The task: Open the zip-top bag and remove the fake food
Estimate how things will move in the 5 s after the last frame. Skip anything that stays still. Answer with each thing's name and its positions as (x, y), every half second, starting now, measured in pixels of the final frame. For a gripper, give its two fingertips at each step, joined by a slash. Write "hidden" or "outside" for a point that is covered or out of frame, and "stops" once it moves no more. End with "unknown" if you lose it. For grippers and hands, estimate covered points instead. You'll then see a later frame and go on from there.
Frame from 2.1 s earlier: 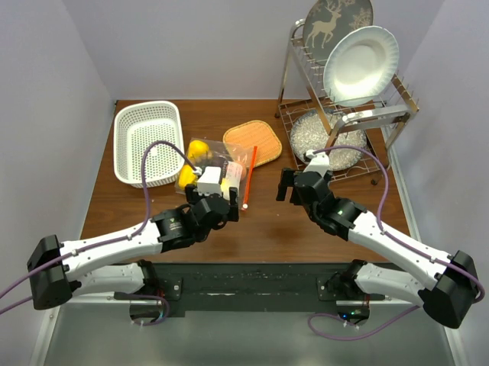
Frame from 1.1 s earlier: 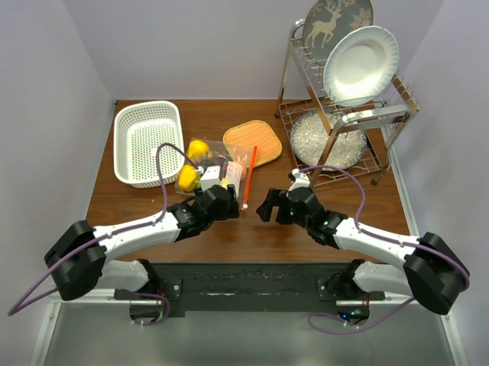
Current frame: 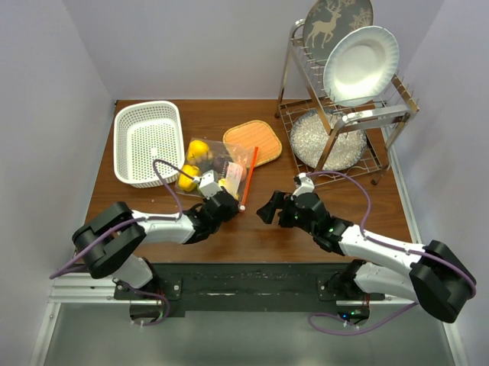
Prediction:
clear zip-top bag with orange zipper: (216, 172) (223, 181) (228, 187) (229, 189) (230, 191) (233, 196) (238, 203) (244, 206) (248, 206) (249, 205) (250, 203)
fake peach: (237, 172) (243, 181) (248, 188) (250, 190) (251, 192) (252, 197) (253, 206) (255, 211) (258, 209) (257, 207) (255, 202)
fake yellow pear: (224, 188) (228, 197) (232, 203) (234, 205) (235, 207) (234, 213) (233, 222) (235, 227) (239, 227) (243, 226) (252, 224)
fake green fruit: (206, 181) (213, 188) (218, 193) (220, 194) (221, 195) (223, 200) (224, 208) (225, 211) hidden hidden hidden
fake yellow bell pepper: (188, 178) (193, 184) (197, 190) (198, 191) (200, 192) (201, 195) (208, 195) (221, 197) (227, 198) (228, 197) hidden
fake yellow lemon: (198, 150) (205, 157) (210, 162) (211, 164) (213, 165) (217, 168) (231, 174) (249, 178) (257, 180) (254, 177) (246, 169)
fake brown grape bunch: (205, 160) (210, 167) (215, 172) (216, 174) (216, 175) (220, 178) (230, 185) (243, 189) (247, 189) (248, 187) (249, 181)
fake dark red fruit: (219, 164) (225, 172) (231, 178) (232, 180) (232, 182) (235, 187) (239, 194) (242, 201) hidden hidden hidden
robot's left gripper: (235, 201)/(237, 201) (241, 211)/(241, 211) (243, 220)/(243, 220) (244, 222)/(244, 222) (245, 223)/(245, 223) (243, 232)/(243, 232) (237, 238)/(237, 238) (231, 242)/(231, 242) (233, 238)/(235, 239) (231, 224)/(240, 228) (237, 205)/(248, 212)
robot's right gripper: (257, 212)/(277, 214) (256, 220)/(269, 222) (251, 228)/(260, 231) (249, 229)/(256, 232) (248, 228)/(250, 230) (251, 227)/(252, 227) (269, 211)/(270, 212) (287, 191)/(288, 191) (283, 182)/(285, 182) (280, 178)/(281, 179) (273, 166)/(275, 166)

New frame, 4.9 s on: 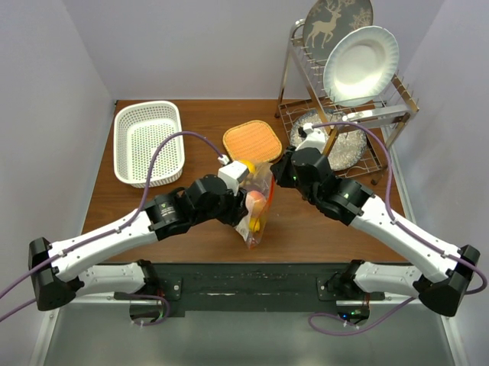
clear zip-top bag with orange zipper: (251, 203) (248, 202) (248, 204) (256, 211) (258, 211) (263, 203) (266, 197) (255, 215) (253, 220) (256, 220) (258, 218)
fake peach: (255, 202) hidden hidden (265, 221) (269, 219) (268, 207) (257, 196) (240, 218) (237, 225) (239, 226) hidden
fake yellow pear: (253, 223) (249, 224) hidden (247, 227) (250, 227) (260, 221) (269, 215) (258, 228) (256, 233) stops
fake green fruit: hidden hidden hidden hidden hidden hidden (281, 206) (274, 219) (274, 224) (277, 226) (277, 227)
fake yellow bell pepper: hidden hidden (228, 198) (228, 197) (231, 196) (232, 197) hidden (280, 219) hidden hidden (286, 223)
fake yellow lemon: (245, 169) (249, 169) (250, 173) (263, 187) hidden hidden (276, 167) hidden hidden (269, 188) (274, 188)
fake brown grape bunch: (249, 181) hidden (238, 181) hidden hidden hidden hidden hidden hidden hidden hidden
robot's left gripper: (237, 205)/(247, 212) (244, 211)/(255, 220) (250, 213)/(252, 213) (255, 204)/(255, 204) (262, 203)/(262, 203) (264, 200)/(264, 200) (232, 198)/(232, 198) (213, 217)/(222, 218) (220, 223)/(229, 222) (226, 223)/(244, 221) (232, 224)/(250, 223)
robot's right gripper: (273, 166)/(275, 167) (269, 165)/(271, 166) (270, 166)/(271, 166) (274, 182)/(291, 182) (285, 221)/(299, 221) (287, 214)/(287, 214) (266, 171)/(266, 171) (235, 202)/(235, 202) (230, 204)/(230, 204) (234, 209)/(234, 209) (240, 210)/(240, 210)

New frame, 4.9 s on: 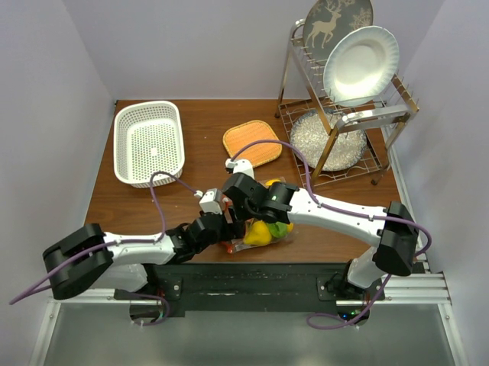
fake peach: hidden hidden (232, 218) hidden hidden hidden hidden (152, 171) stops
fake yellow pear: (258, 234) (255, 236) (254, 235) (250, 229) (248, 226) (247, 224) (250, 227) (253, 231) (254, 232) (258, 234) (260, 232)
fake green fruit: (277, 226) (275, 228) (274, 227) (270, 224) (269, 222) (269, 221) (271, 223) (273, 225) (274, 226) (277, 227) (280, 228)
robot's left gripper: (231, 225)/(249, 223) (234, 222)/(248, 221) (223, 225)/(237, 225) (209, 225)/(225, 226) (185, 196)/(204, 192) (154, 160)/(170, 150) (158, 163)/(175, 156) (223, 216)/(230, 216) (236, 228)/(244, 229) (237, 236)/(251, 240) (244, 236)/(254, 241)
robot's right gripper: (239, 210)/(239, 210) (243, 215)/(243, 215) (244, 213)/(244, 213) (243, 202)/(243, 202) (243, 199)/(243, 199) (242, 198)/(242, 198) (244, 202)/(244, 202) (241, 210)/(241, 210) (236, 207)/(236, 207) (239, 213)/(239, 213) (242, 215)/(242, 215)

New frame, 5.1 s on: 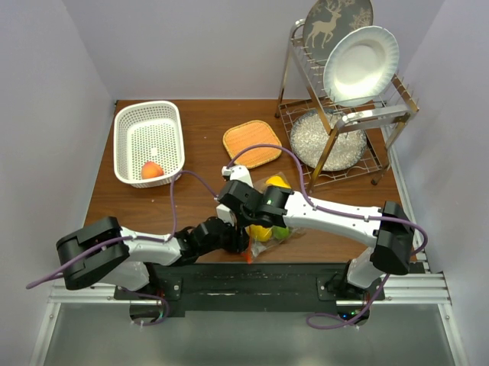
clear zip-top bag with orange zipper: (267, 217) (265, 217) (263, 217) (262, 213) (261, 209) (263, 209) (261, 210) (258, 210) (255, 212) (244, 216) (245, 215)
fake yellow pear: (260, 231) (260, 229) (253, 229) (237, 222) (212, 208) (177, 157) (160, 134) (166, 138) (162, 142) stops
fake green fruit: (280, 228) (280, 225) (280, 223) (278, 220) (273, 216) (275, 218) (274, 219) (270, 219) (267, 221) (258, 222) (257, 223)
fake yellow bell pepper: hidden hidden hidden hidden (290, 211) (292, 211) (291, 211) (286, 212) (283, 213) (275, 213) (274, 212)
fake yellow lemon: (277, 184) (273, 183) (271, 182) hidden hidden (273, 177) (272, 178) (270, 178) (264, 179) hidden (254, 183)
fake brown grape bunch: hidden (262, 192) (262, 191) hidden hidden hidden hidden hidden hidden hidden (246, 195)
robot's left gripper: (244, 236)/(253, 240) (248, 239)/(248, 239) (244, 238)/(244, 238) (229, 233)/(229, 233) (205, 224)/(205, 224) (170, 166)/(170, 166) (149, 152)/(167, 140) (194, 185)/(199, 184) (226, 220)/(233, 219) (220, 228)/(231, 224) (226, 226)/(237, 224)
robot's right gripper: (243, 215)/(243, 215) (242, 217)/(242, 217) (241, 216)/(241, 216) (237, 203)/(237, 203) (238, 195)/(238, 195) (239, 199)/(239, 199) (235, 205)/(235, 205) (231, 201)/(231, 201) (225, 205)/(225, 205) (241, 200)/(247, 198) (269, 213)/(270, 213)

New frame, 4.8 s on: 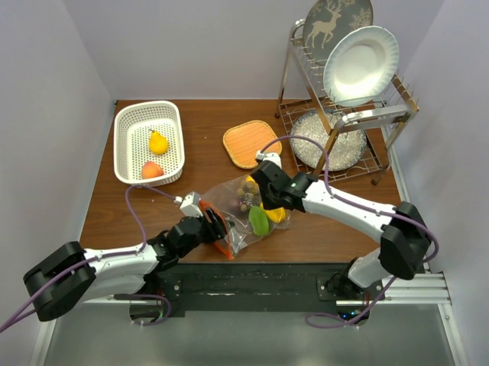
fake peach: (152, 171) (152, 171) (152, 171) (152, 171) (152, 171) (152, 171) (152, 171) hidden (146, 167) (145, 170) (141, 172)
fake green fruit: (258, 221) (255, 226) (248, 232) (244, 232) (228, 230) (211, 226) (187, 196) (172, 164) (172, 156) stops
robot's left gripper: (222, 226)/(233, 223) (228, 228)/(243, 227) (235, 229)/(250, 230) (232, 227)/(247, 229) (226, 226)/(236, 227) (202, 228)/(213, 226) (176, 196)/(188, 192) (160, 159)/(176, 154) (164, 160)/(179, 156) (186, 210)/(191, 208) (202, 224)/(206, 223)
robot's right gripper: (267, 202)/(269, 202) (263, 219)/(265, 218) (254, 230)/(261, 227) (250, 230)/(262, 224) (258, 225)/(265, 222) (260, 221)/(268, 218) (259, 217)/(267, 214) (257, 213)/(270, 209) (254, 218)/(269, 211) (226, 238)/(240, 227) (232, 230)/(233, 229)

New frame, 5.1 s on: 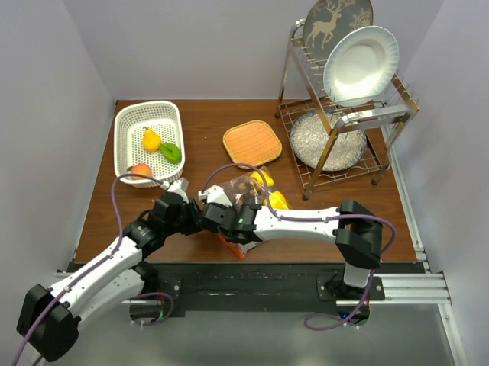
clear zip-top bag with orange zipper: (248, 212) (247, 212) (248, 213) (252, 211) (255, 211) (256, 212) (258, 211) (259, 209) (259, 206) (259, 205) (261, 203)
fake yellow bell pepper: (277, 203) (274, 204) hidden (277, 212) (276, 215) (275, 218) (276, 218) (280, 218) (283, 216) stops
fake yellow lemon: (262, 178) (260, 180) (262, 182) (259, 182) (260, 184) (260, 184) (262, 183) (263, 192) (270, 197) (275, 198) hidden
fake brown grape bunch: (248, 191) (249, 192) hidden (247, 193) (249, 196) (250, 198) (252, 198) (250, 202) (244, 204) (243, 200) (245, 195)
fake dark red fruit: hidden hidden hidden (241, 206) (243, 208) hidden hidden hidden hidden (208, 223) (205, 222)
robot's left gripper: (208, 223)/(212, 221) (225, 224)/(229, 222) (232, 224)/(239, 223) (235, 229)/(244, 228) (240, 226)/(251, 227) (251, 227)/(253, 227) (249, 222)/(249, 222) (240, 228)/(240, 228) (230, 229)/(230, 229) (227, 227)/(227, 227) (230, 220)/(230, 220)
robot's right gripper: (231, 227)/(232, 227) (226, 217)/(226, 217) (244, 212)/(257, 208) (264, 197)/(282, 194) (264, 199)/(272, 197) (262, 202)/(270, 200) (264, 200)/(279, 198) (275, 200)/(275, 200) (280, 194)/(280, 194) stops

